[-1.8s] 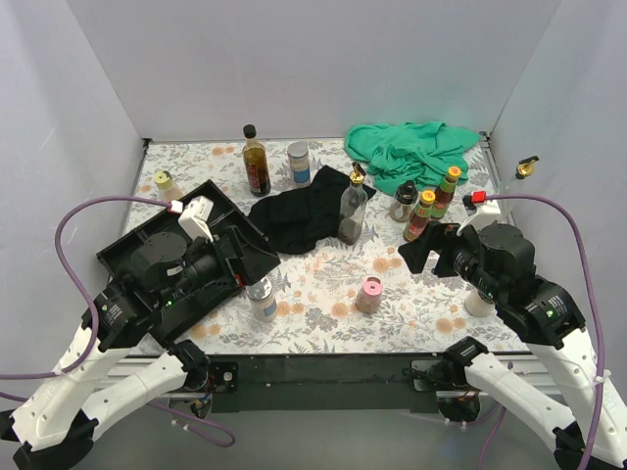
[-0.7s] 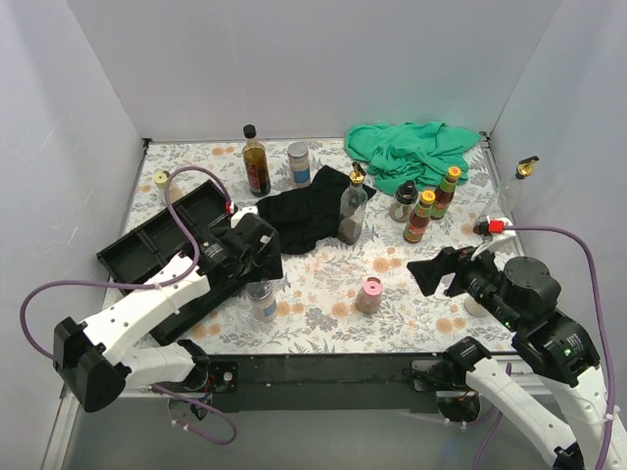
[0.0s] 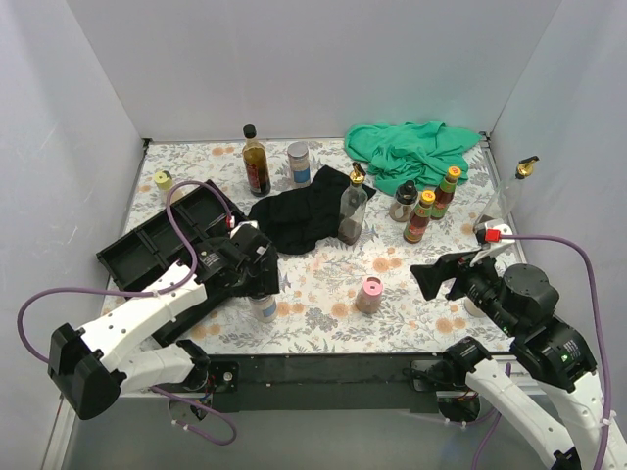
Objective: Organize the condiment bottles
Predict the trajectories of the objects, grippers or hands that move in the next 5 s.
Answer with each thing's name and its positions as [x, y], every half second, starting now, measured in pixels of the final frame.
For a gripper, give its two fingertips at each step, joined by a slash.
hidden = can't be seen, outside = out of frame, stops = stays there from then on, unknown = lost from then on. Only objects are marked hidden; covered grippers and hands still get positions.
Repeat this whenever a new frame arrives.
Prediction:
blue-label silver-lid jar: [262, 299] [262, 296] [262, 240] [174, 199] [117, 244] [118, 253] [122, 260] [123, 264] [122, 264] hidden hidden
left gripper: [276, 293]/[248, 295] [274, 286]/[248, 290] [271, 227]/[247, 236] [180, 181]/[158, 195] [119, 224]/[100, 240] [120, 235]/[101, 250] [124, 243]/[105, 259] [125, 246]/[106, 261] [117, 203]/[61, 254] [212, 161]/[164, 192] [292, 160]/[251, 169]

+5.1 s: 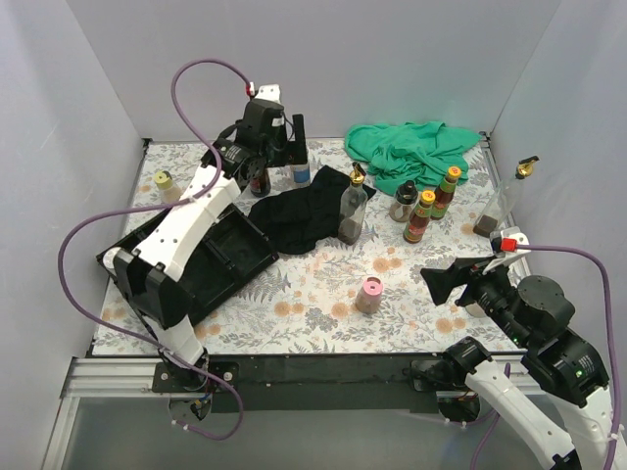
blue-label silver-lid jar: [299, 164] [299, 164] [299, 164] [299, 164] [300, 163] [293, 147] [230, 199] [162, 223] hidden hidden hidden
left gripper: [305, 162]/[265, 166] [318, 158]/[278, 158] [317, 158]/[283, 158] [313, 159]/[286, 159] [312, 156]/[288, 157] [304, 138]/[279, 141] [243, 186]/[216, 194] [171, 207]/[147, 222] [156, 215]/[133, 231] [146, 222]/[123, 238] [139, 228]/[117, 245]

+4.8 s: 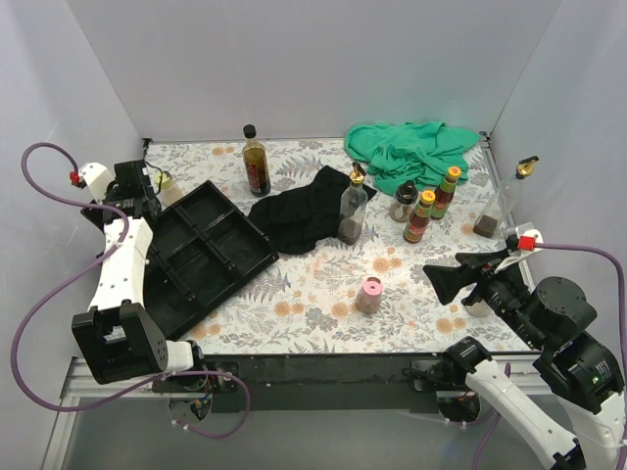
yellow-lid spice jar: [168, 188] [168, 188] [168, 188] [168, 188] [168, 188] [168, 188] [167, 188] [164, 178] [169, 197] [166, 243] [159, 273]
left gripper: [141, 225]/[119, 242] [137, 231]/[114, 249] [141, 228]/[105, 247] [159, 192]/[101, 222] [174, 163]/[128, 193] [181, 171]/[150, 191] [179, 176]/[154, 189] [177, 164]/[152, 177] [180, 183]/[155, 195] [176, 230]/[152, 243] [168, 262]/[144, 274]
right gripper: [423, 266]/[443, 305] [425, 267]/[445, 306] [427, 269]/[447, 308] [427, 271]/[448, 309] [420, 276]/[439, 312] [415, 278]/[433, 312] [412, 276]/[430, 309] stops

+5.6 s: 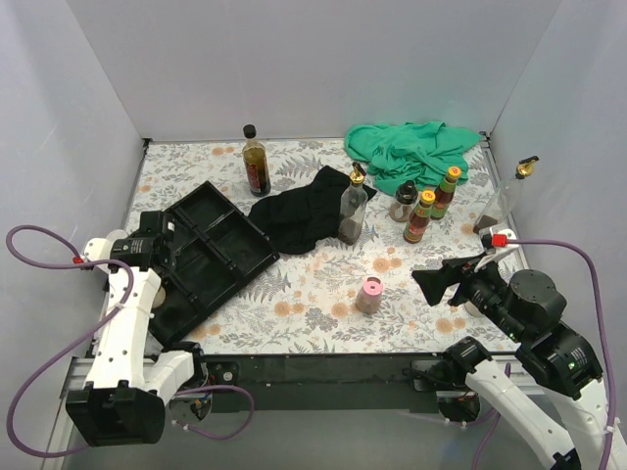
yellow-lid spice jar: [151, 292] [152, 299] [156, 301] [160, 303] [160, 303] [160, 303] hidden [157, 301] stops
left gripper: [159, 281]/[136, 293] [159, 288]/[137, 300] [164, 287]/[140, 300] [170, 266]/[136, 285] [187, 217]/[141, 254] [277, 236]/[240, 252] [353, 292]/[316, 280] [381, 298]/[349, 285] [387, 300]/[356, 289] [390, 307]/[361, 294] [378, 298]/[352, 289]

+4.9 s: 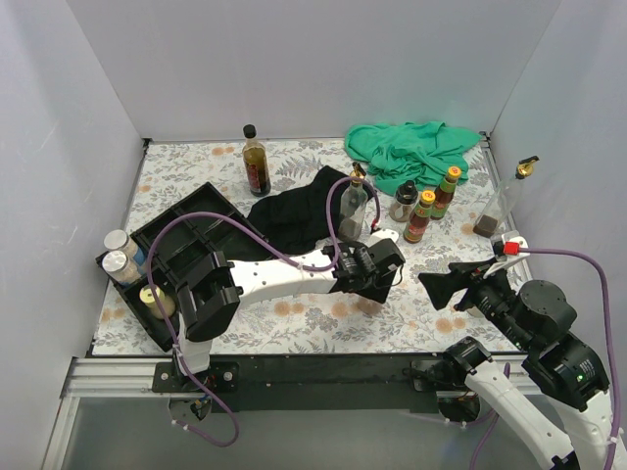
pink-lid spice jar: [370, 297] [329, 280] [248, 262] [196, 272] [181, 283] [170, 292] [168, 296] [172, 307] [175, 309] stops
left gripper: [384, 302]/[359, 293] [342, 276]/[317, 272] [256, 258]/[234, 254] [204, 265]/[181, 269] [188, 274]/[165, 281] [177, 282]/[153, 291] [173, 285]/[151, 295] [175, 290]/[153, 305] [177, 278]/[149, 301] [176, 261]/[145, 289] [177, 260]/[145, 288]
right gripper: [418, 274]/[437, 309] [418, 274]/[437, 309] [417, 274]/[435, 309] [414, 275]/[433, 308] [415, 274]/[433, 308] [415, 273]/[432, 307] [411, 272]/[429, 305] [409, 272]/[429, 305] stops

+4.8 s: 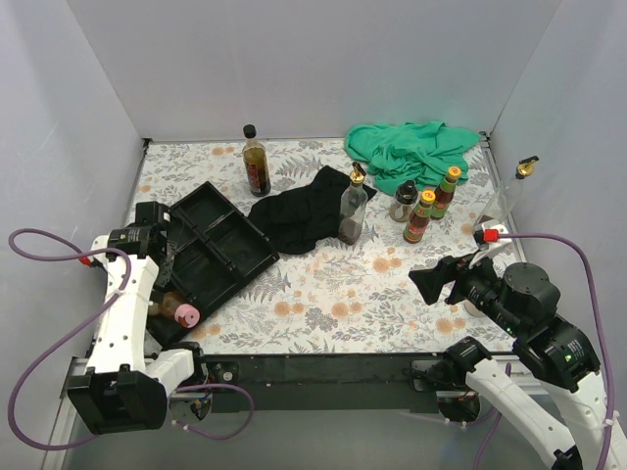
left gripper: [177, 260]/[145, 288] [177, 259]/[145, 287] [175, 255]/[142, 284] [173, 251]/[138, 281] [160, 247]/[130, 276] [155, 243]/[125, 273] [152, 240]/[122, 270] [151, 238]/[121, 268] [154, 243]/[125, 273] [161, 256]/[132, 285] [168, 265]/[137, 293]
right gripper: [409, 272]/[429, 305] [398, 275]/[421, 303] [337, 285]/[359, 304] [267, 297]/[287, 306] [222, 307]/[239, 314] [210, 308]/[222, 317] [203, 309]/[214, 320] [201, 310]/[211, 322] [190, 306]/[199, 321] [197, 304]/[213, 313] [241, 285]/[263, 299]

